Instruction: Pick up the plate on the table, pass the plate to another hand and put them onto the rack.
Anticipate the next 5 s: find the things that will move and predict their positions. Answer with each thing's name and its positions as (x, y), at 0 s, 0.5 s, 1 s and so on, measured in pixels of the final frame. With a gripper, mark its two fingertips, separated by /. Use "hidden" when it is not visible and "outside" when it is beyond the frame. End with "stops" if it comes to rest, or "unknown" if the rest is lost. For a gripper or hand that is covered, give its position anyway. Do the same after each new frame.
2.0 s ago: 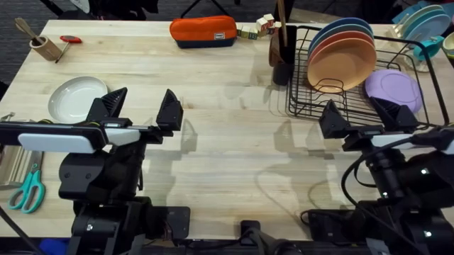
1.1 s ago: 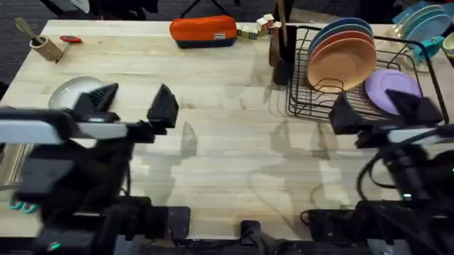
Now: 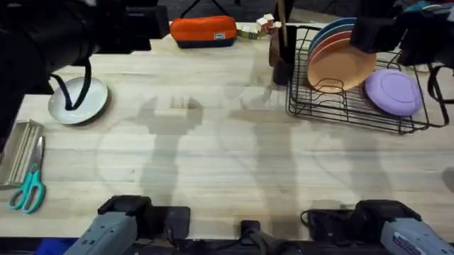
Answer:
robot's left gripper: (103, 18)/(152, 17) (67, 60)/(109, 45) (34, 86)/(70, 64) (35, 87)/(73, 72) (16, 84)/(54, 70) (20, 91)/(57, 79) (16, 86)/(53, 74) (31, 95)/(65, 84) (39, 100)/(71, 88) (51, 97)/(68, 91) (58, 94)/(63, 92)
robot's right gripper: (360, 20)/(409, 16) (357, 22)/(405, 18) (353, 31)/(399, 27) (352, 34)/(398, 30) (352, 34)/(398, 30) (352, 34)/(398, 30) (346, 41)/(390, 38) stops

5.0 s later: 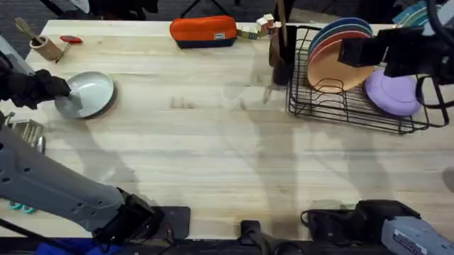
light grey plate: (84, 95) (89, 89) (83, 84) (110, 72) (144, 57) (179, 43) (191, 46) (203, 48) (208, 49) (208, 49) (209, 53)
robot's left gripper: (58, 94)/(63, 92) (61, 90)/(61, 90) (49, 79)/(49, 79) (37, 65)/(37, 65) (56, 39)/(56, 39) (149, 25)/(149, 25) (161, 25)/(161, 25) (172, 27)/(172, 27) (175, 27)/(175, 27) (175, 28)/(175, 28) (176, 31)/(176, 31)
robot's right gripper: (346, 42)/(389, 39) (345, 37)/(387, 34) (348, 28)/(392, 24) (350, 21)/(395, 17) (350, 19)/(394, 19) (356, 9)/(385, 32) (336, 9)/(360, 31) (266, 30)/(294, 39) (253, 36)/(279, 52) (237, 54)/(263, 69) (236, 55)/(253, 65)

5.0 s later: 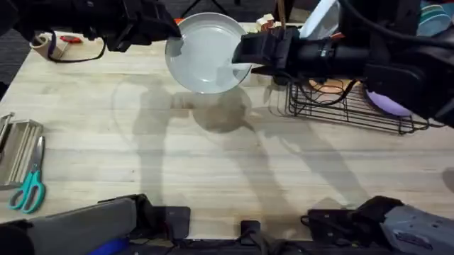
light grey plate: (209, 53) (208, 58) (206, 62) (208, 67) (219, 76) (256, 61) (306, 45) (350, 42) (394, 39) (379, 56) (365, 70)
robot's left gripper: (176, 31)/(176, 31) (176, 31)/(176, 31) (167, 40)/(186, 21) (168, 29)/(190, 4) (148, 25)/outside (115, 47)/(146, 29) (94, 31)/(133, 14) stops
robot's right gripper: (236, 55)/(253, 65) (245, 60)/(245, 60) (245, 60)/(245, 60) (245, 60)/(245, 60) (255, 64)/(255, 64) (293, 39)/(293, 39) outside outside outside (377, 28)/(377, 28) (371, 35)/(371, 35)

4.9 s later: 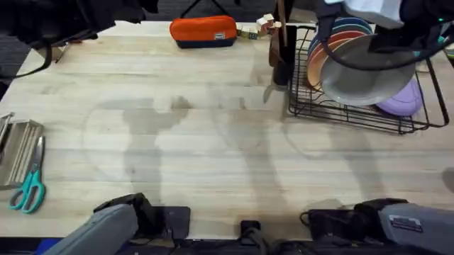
light grey plate: (367, 70) (357, 70) (349, 79) (344, 88) (347, 69) (353, 60) (352, 67) (346, 75) (345, 65) (351, 57) (364, 40)
robot's right gripper: (371, 36)/(371, 36) (360, 36)/(360, 36) (352, 43)/(352, 43) (344, 60)/(344, 60) (346, 42)/(346, 42) (364, 21)/(364, 20) (364, 35)/(364, 35) (354, 43)/(354, 43) (352, 41)/(352, 41) (364, 28)/(364, 28) (384, 4)/(384, 4)

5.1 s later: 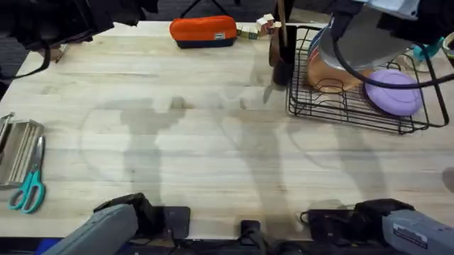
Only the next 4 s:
light grey plate: (367, 35) (372, 47) (359, 63) (350, 71) (345, 81) (344, 87) stops
robot's right gripper: (387, 2)/(387, 2) (393, 10)/(394, 10) (376, 35)/(376, 35) (364, 45)/(364, 45) (355, 66)/(355, 66) (353, 69)/(355, 65) (344, 86)/(364, 48) (352, 62)/(390, 21) (370, 45)/(432, 22)

